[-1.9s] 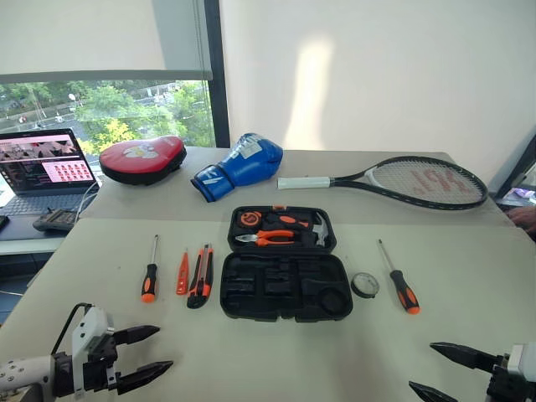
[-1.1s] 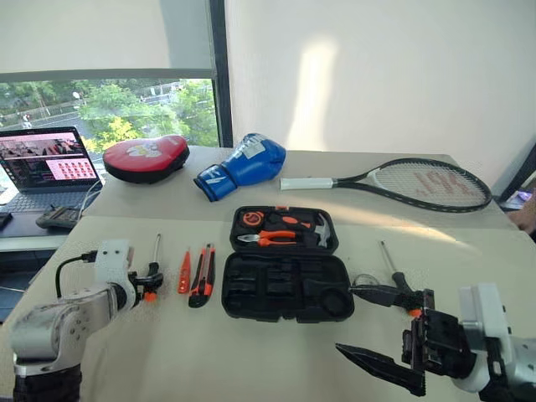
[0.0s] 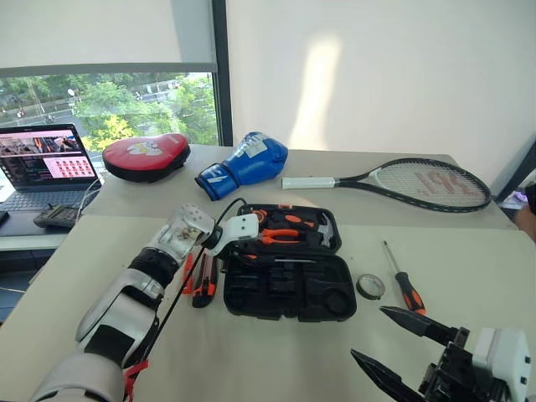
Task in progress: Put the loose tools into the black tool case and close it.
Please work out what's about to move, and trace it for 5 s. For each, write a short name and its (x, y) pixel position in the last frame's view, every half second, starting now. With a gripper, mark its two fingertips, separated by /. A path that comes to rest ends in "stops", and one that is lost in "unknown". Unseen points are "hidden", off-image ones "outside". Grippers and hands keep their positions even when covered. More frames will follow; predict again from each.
black and orange screwdriver: (275, 259) (272, 259) (274, 259) (273, 262) (261, 261) (258, 257) stops
black tool case: (289, 265) (289, 264) (290, 264) (289, 266) (277, 265) (277, 263) (280, 264) (278, 263) stops
left gripper: (259, 254)/(257, 265) (256, 254)/(255, 265) (270, 252)/(269, 260) (271, 257)/(270, 263) (261, 255)/(261, 261) (245, 242)/(245, 248) (268, 246)/(268, 251) (265, 250)/(266, 259) (261, 233)/(265, 256) (259, 248)/(260, 257) (254, 248)/(258, 261)
right gripper: (379, 308)/(350, 350) (388, 314)/(357, 353) (388, 307)/(356, 347) (401, 276)/(363, 304) (402, 272)/(365, 296) (399, 275)/(364, 298) (396, 272)/(360, 293) (394, 273)/(359, 295) (392, 271)/(357, 295) (391, 272)/(356, 295) (393, 270)/(360, 290)

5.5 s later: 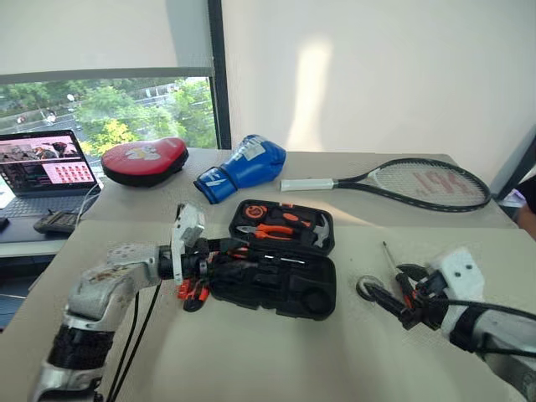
black and orange screwdriver: (405, 283) (405, 282) (395, 283) (319, 273) (306, 267) (301, 266) (297, 266) (295, 265) (295, 265) (291, 267) (288, 268)
left gripper: (249, 243)/(258, 265) (260, 277)/(265, 318) (257, 276)/(265, 316) (229, 276)/(244, 314) (213, 278)/(225, 311) (217, 277)/(229, 309) (221, 275)/(234, 307) (229, 268)/(245, 301) (239, 265)/(255, 298) (234, 270)/(247, 302) (221, 278)/(232, 310)
right gripper: (396, 266)/(365, 284) (395, 268)/(384, 274) (386, 272)/(380, 278) (309, 262)/(303, 271) (299, 259)/(296, 269) (294, 252)/(292, 264) (288, 244)/(287, 260) (301, 241)/(300, 250) (326, 248)/(326, 252) (327, 262)/(328, 265) (305, 262)/(305, 265)

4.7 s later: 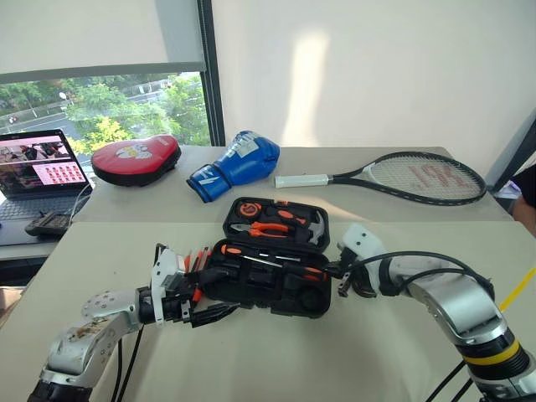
black and orange screwdriver: (253, 254) (251, 254) (242, 258) (235, 263) (241, 260) (243, 258) (243, 258) (244, 258) (246, 258) stops
black and orange screwdriver: (289, 268) (287, 267) (277, 272) (270, 276) (276, 274) (279, 273) (279, 273) (280, 273) stops
orange voltage tester pen: (183, 275) (180, 276) (171, 281) (164, 289) (169, 285) (170, 284) (172, 279) (167, 279) (165, 280) (165, 278) (214, 267)
orange and black utility knife: (198, 280) (195, 280) (187, 284) (180, 291) (182, 288) (183, 287) (179, 286) (174, 285) (176, 284) (184, 284) (186, 284)
black tool case: (270, 260) (268, 260) (258, 263) (250, 269) (256, 266) (258, 265) (258, 264) (259, 264) (261, 264) stops
left gripper: (229, 272)/(240, 305) (216, 281)/(226, 313) (210, 278)/(223, 307) (173, 281)/(194, 301) (165, 263)/(192, 262) (165, 277)/(191, 270) (162, 279)/(183, 277) (158, 268)/(176, 270) (155, 270)/(172, 273) (158, 281)/(176, 285) (203, 267)/(211, 274)
right gripper: (322, 267)/(322, 271) (293, 258)/(293, 262) (273, 267)/(273, 271) (268, 272)/(268, 277) (283, 251)/(274, 280) (303, 252)/(287, 294) (312, 263)/(296, 306) (313, 262)/(298, 304) (313, 261)/(298, 303) (312, 262)/(297, 304) (319, 262)/(302, 302)

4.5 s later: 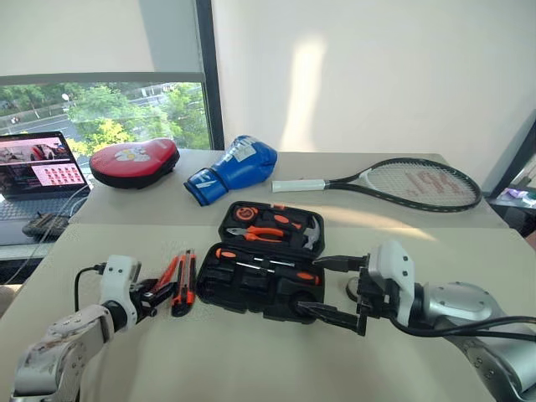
black and orange screwdriver: (248, 258) (249, 257) (250, 256) (250, 256) (250, 255) (253, 255) (254, 255) (252, 258) (249, 261) (254, 265) (252, 273)
black and orange screwdriver: (283, 273) (284, 273) (285, 272) (286, 272) (285, 271) (287, 271) (288, 271) (287, 272) (284, 275) (289, 279) (290, 287)
orange voltage tester pen: (165, 278) (214, 267) (263, 256) (240, 269) (236, 267) (238, 266) (239, 267) (242, 269) (242, 275) (246, 280) (246, 290)
black tool case: (263, 264) (264, 263) (265, 263) (265, 262) (265, 261) (267, 260) (269, 261) (267, 262) (265, 266) (269, 270) (269, 277)
left gripper: (158, 281)/(176, 285) (203, 267)/(211, 274) (248, 253)/(246, 264) (231, 260)/(229, 273) (229, 260)/(227, 272) (229, 259)/(226, 273) (232, 241)/(231, 246) (240, 253)/(239, 258) (240, 260)/(240, 265) (248, 264)/(248, 269) (256, 273)/(255, 278)
right gripper: (312, 262)/(297, 304) (319, 262)/(302, 302) (325, 261)/(307, 300) (339, 280)/(319, 321) (338, 275)/(318, 316) (340, 278)/(320, 318) (339, 279)/(319, 320) (334, 274)/(314, 314) (332, 273)/(312, 313) stops

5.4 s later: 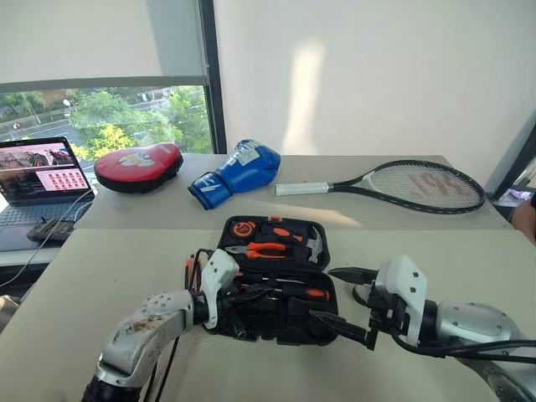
black and orange screwdriver: (255, 278) (251, 278) (251, 281) (251, 286) (249, 291) (254, 291) (256, 289) stops
black and orange screwdriver: (293, 291) (287, 291) (286, 295) (287, 300) (286, 306) (292, 306) (295, 305) (297, 303) stops
orange voltage tester pen: (249, 296) (244, 297) (242, 301) (241, 306) (238, 313) (241, 313) (243, 311) (248, 308) stops
orange and black utility knife: (192, 291) (188, 291) (189, 296) (191, 301) (188, 305) (186, 297) (184, 292) (189, 289) (190, 288) (184, 288) (183, 288)
black tool case: (271, 281) (267, 282) (266, 288) (267, 295) (266, 301) (271, 297) (274, 294) stops
left gripper: (270, 286)/(269, 291) (240, 288)/(239, 293) (234, 288)/(234, 293) (229, 289)/(229, 293) (220, 292)/(221, 297) (216, 288)/(218, 293) (214, 291)/(215, 295) (218, 302)/(219, 306) (223, 299)/(224, 303) (218, 302)/(218, 308) (204, 297)/(212, 300)
right gripper: (327, 272)/(308, 312) (327, 271)/(308, 311) (325, 271)/(307, 310) (323, 271)/(305, 310) (321, 271)/(303, 310) (317, 271)/(300, 310) (314, 272)/(297, 312) stops

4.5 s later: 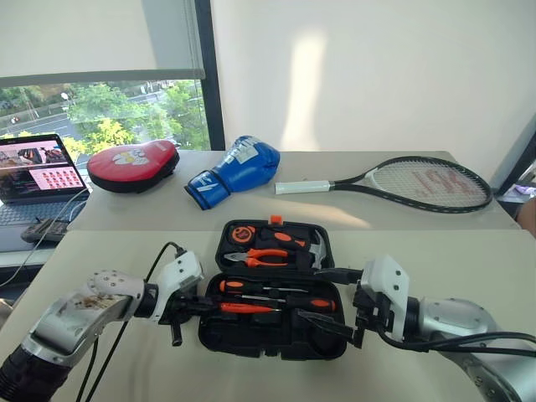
orange voltage tester pen: (247, 308) (246, 307) (245, 305) (245, 304) (246, 303) (247, 301) (244, 299) (243, 297) (245, 297) (245, 297) (240, 297)
orange and black utility knife: (184, 288) (183, 288) (182, 287) (182, 286) (216, 293) (250, 301) (250, 322) stops
left gripper: (218, 302)/(218, 308) (204, 297)/(212, 300) (190, 292)/(206, 293) (177, 284)/(198, 285) (208, 292)/(218, 299) (240, 300)/(238, 314) (241, 315)/(238, 334) (238, 308)/(237, 326) (252, 306)/(252, 311) (271, 304)/(271, 309) (260, 280)/(274, 330)
right gripper: (313, 274)/(296, 312) (313, 274)/(297, 312) (313, 273)/(298, 313) (314, 275)/(300, 314) (326, 276)/(310, 315) (338, 278)/(320, 316) (346, 300)/(331, 345) (344, 300)/(328, 345) (349, 293)/(330, 333) (367, 281)/(343, 310) (367, 284)/(349, 306)

